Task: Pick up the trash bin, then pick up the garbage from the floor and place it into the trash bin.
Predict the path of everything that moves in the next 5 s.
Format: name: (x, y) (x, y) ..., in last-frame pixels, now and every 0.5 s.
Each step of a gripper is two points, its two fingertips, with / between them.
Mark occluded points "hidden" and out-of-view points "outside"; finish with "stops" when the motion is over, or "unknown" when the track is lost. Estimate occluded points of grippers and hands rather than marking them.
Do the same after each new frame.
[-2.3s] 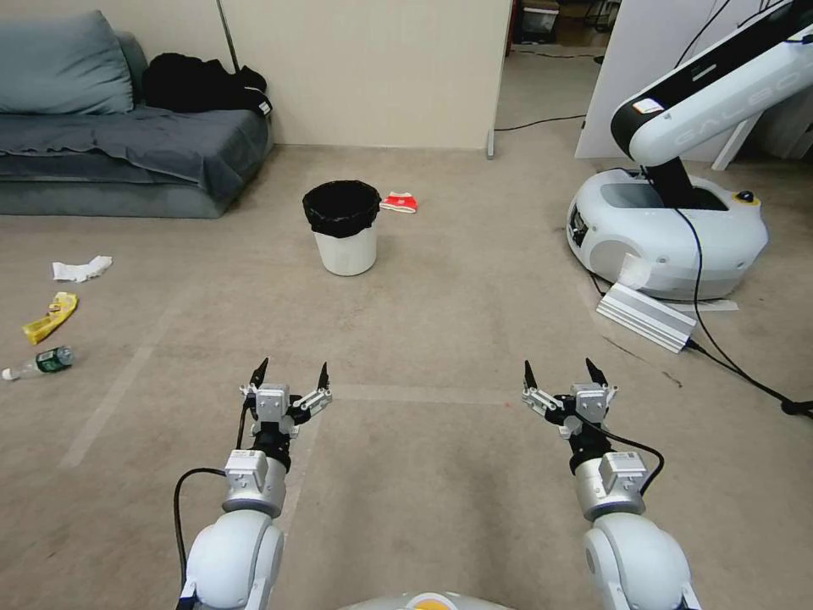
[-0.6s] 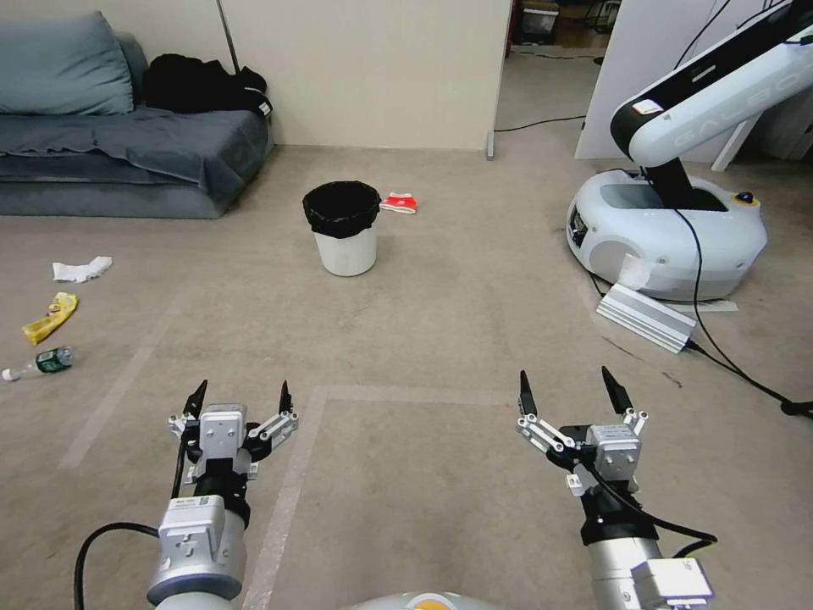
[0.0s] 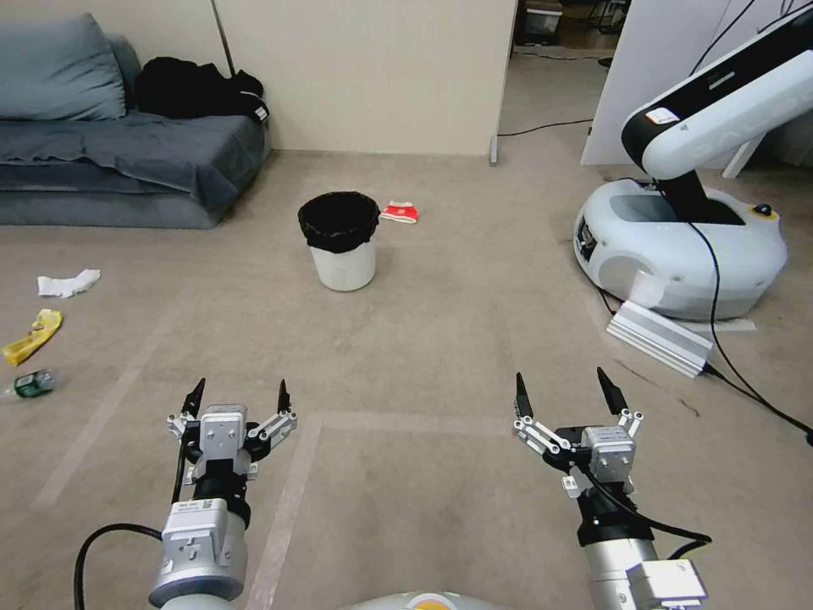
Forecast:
white trash bin with black liner: (339, 240) (334, 263) (327, 291) (316, 335) (305, 379) (295, 433) (291, 441) stops
red and white paper carton: (399, 212) (399, 229) (398, 248) (396, 276) (395, 304) (394, 337) stops
crumpled white tissue: (69, 283) (44, 309) (13, 339) hidden hidden hidden hidden hidden hidden hidden hidden
robot's left gripper: (204, 383)/(283, 382) (203, 383)/(283, 381) (206, 381)/(285, 380) (207, 381)/(286, 380) (209, 380)/(288, 380) (209, 380)/(288, 380) (198, 386)/(279, 383) (175, 407)/(252, 395) (197, 423)/(260, 408) (190, 440)/(250, 422) (213, 450)/(244, 440)
robot's right gripper: (597, 372)/(519, 377) (597, 372)/(519, 378) (594, 372)/(516, 378) (595, 371)/(517, 378) (594, 372)/(516, 379) (596, 369)/(517, 376) (595, 367)/(515, 375) (590, 365)/(510, 375) (582, 366)/(503, 378) stops

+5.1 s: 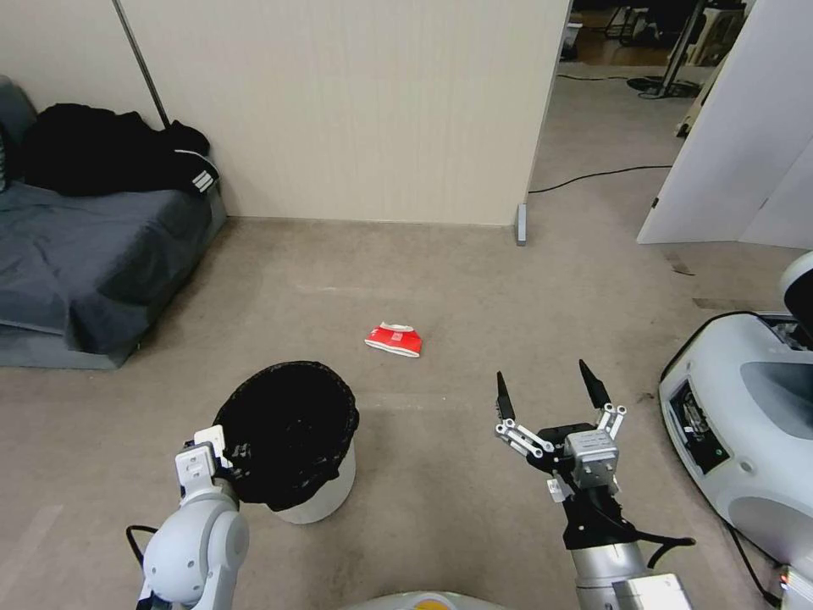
white trash bin with black liner: (288, 441) (289, 432) (281, 409) (279, 433) (277, 456) (282, 454) (283, 453) (283, 451) (283, 443) (283, 438) (284, 449)
red and white paper carton: (394, 341) (394, 341) (394, 341) (394, 341) (394, 341) (393, 359) (393, 386) (394, 397) stops
robot's left gripper: (217, 452)/(242, 443) (229, 452)/(234, 450) (209, 405)/(209, 405) (200, 432)/(201, 432) (195, 439)/(196, 439) (201, 438)/(202, 437) (203, 435)/(203, 435) (202, 434)/(203, 434) (202, 427)/(203, 427) (203, 418)/(204, 417) (208, 432)/(209, 432)
robot's right gripper: (578, 365)/(500, 377) (594, 360)/(512, 370) (595, 360)/(513, 366) (577, 363)/(496, 374) (571, 364)/(491, 376) (571, 364)/(491, 378) (571, 364)/(491, 377) (567, 362)/(486, 377) (570, 332)/(495, 344) (510, 281)/(459, 310) (409, 313)/(388, 356)

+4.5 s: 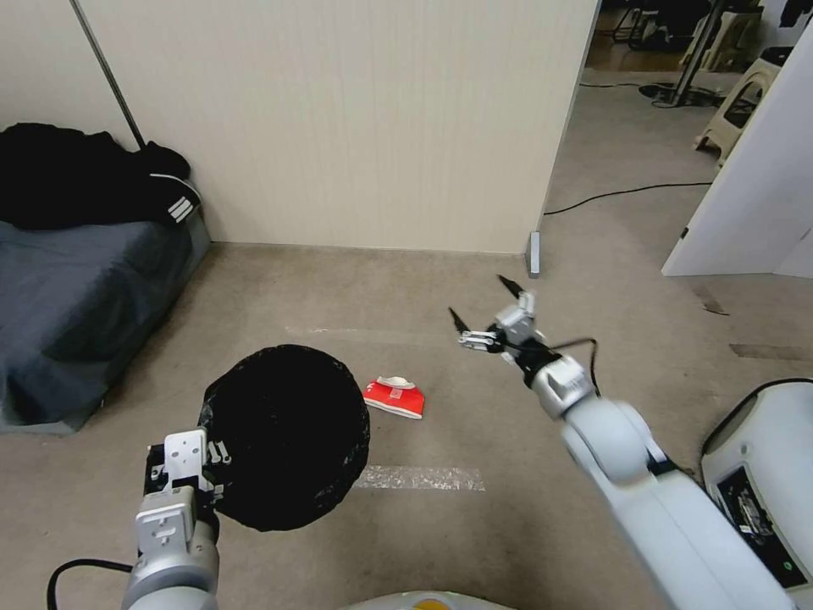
white trash bin with black liner: (283, 437) (284, 450) (288, 459) (293, 466) (295, 468) (297, 473) (300, 478) (302, 481) stops
robot's left gripper: (204, 420)/(205, 419) (208, 433)/(209, 433) (214, 444)/(215, 444) (216, 447)/(217, 447) (219, 449)/(219, 449) (223, 452)/(223, 452) (227, 456)/(228, 456) (231, 459)/(232, 459) (235, 459)/(236, 458) stops
robot's right gripper: (501, 279)/(452, 310) (404, 319)/(385, 363) (386, 363)/(379, 408) (406, 372)/(399, 414) (414, 367)/(404, 407) (412, 362)/(400, 401) (408, 359)/(394, 396) (414, 363)/(401, 399) (414, 370)/(406, 391) (412, 383)/(411, 384) (409, 381)/(409, 381)

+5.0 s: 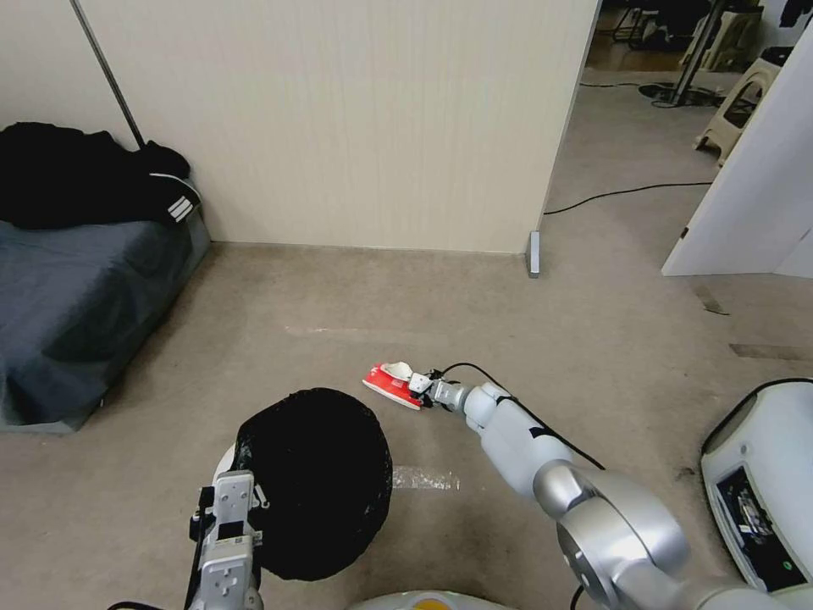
white trash bin with black liner: (306, 484) (307, 476) (314, 472) (318, 463) (323, 459) (327, 460) (322, 463) (314, 454) (313, 442) (314, 435) (310, 442)
red and white paper carton: (395, 385) (364, 361) (358, 373) (341, 416) (307, 439) (313, 459) (321, 477) (313, 469) (316, 453) (318, 446) (311, 454)
robot's left gripper: (239, 460)/(239, 460) (235, 459)/(236, 459) (243, 456)/(244, 456) (246, 444)/(246, 443) (251, 438)/(251, 438) (260, 443)/(260, 443) (251, 441)/(252, 441) (242, 438)/(242, 438) (243, 422)/(244, 422) (240, 415)/(241, 415) (236, 420)/(237, 420)
robot's right gripper: (409, 381)/(409, 381) (387, 299)/(387, 299) (395, 328)/(395, 329) (381, 429)/(381, 429) (336, 437)/(335, 438) (325, 408)/(308, 442) (354, 389)/(322, 453) (446, 323)/(388, 374) (518, 366)/(453, 383) (522, 365)/(456, 380) (532, 353)/(466, 371)

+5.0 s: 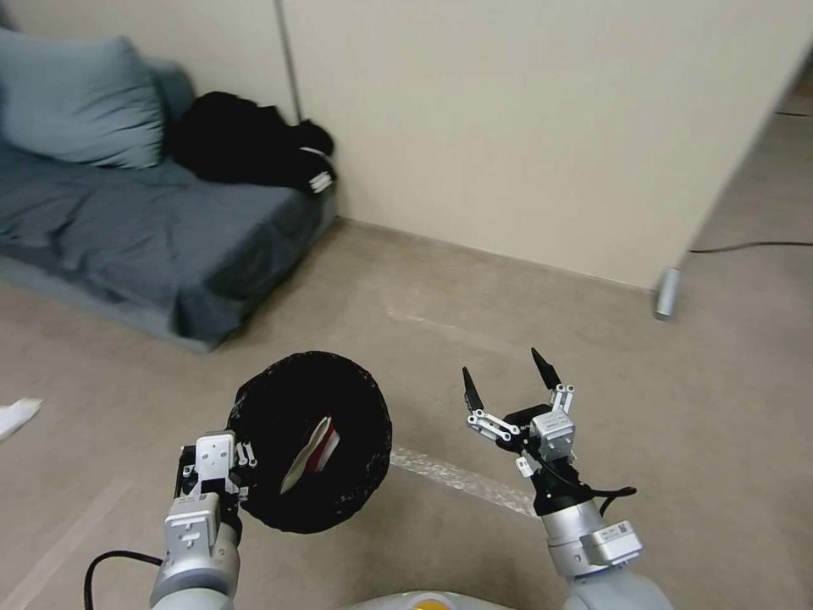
crumpled white tissue: (4, 419) (122, 349) (223, 300) (310, 278) (395, 266) (464, 266) (464, 266) (465, 280) (471, 321) (479, 372) (483, 396)

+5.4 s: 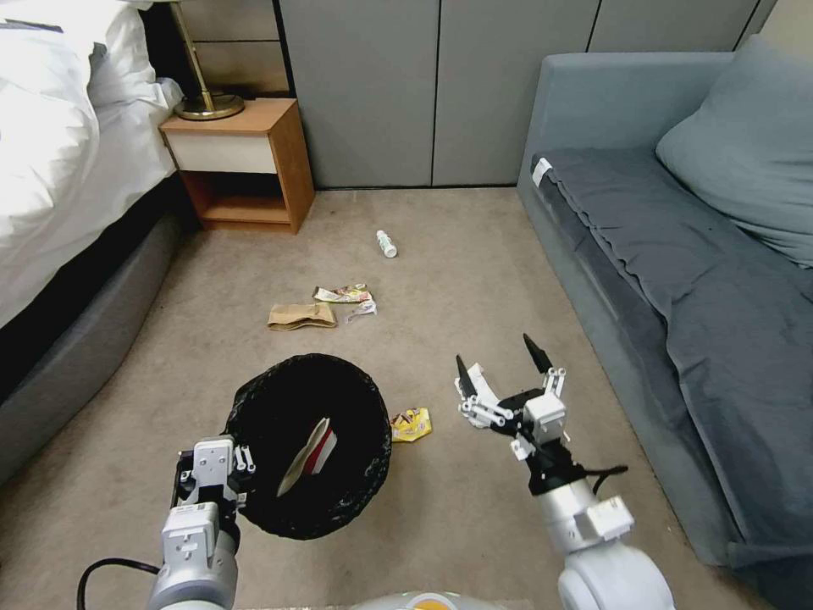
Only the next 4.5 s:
crumpled white tissue: (483, 399) (483, 399) (483, 399) (483, 399) (483, 399) (483, 399) (483, 399) (486, 399) (491, 401) (460, 350)
robot's right gripper: (521, 342)/(456, 364) (515, 300)/(460, 314) (497, 295)/(452, 306) (501, 327)/(462, 335) (503, 361)/(467, 369) (503, 383)/(468, 392) (504, 395)/(473, 403) (495, 404)/(482, 407) (494, 403)/(494, 403) (468, 355)/(468, 355)

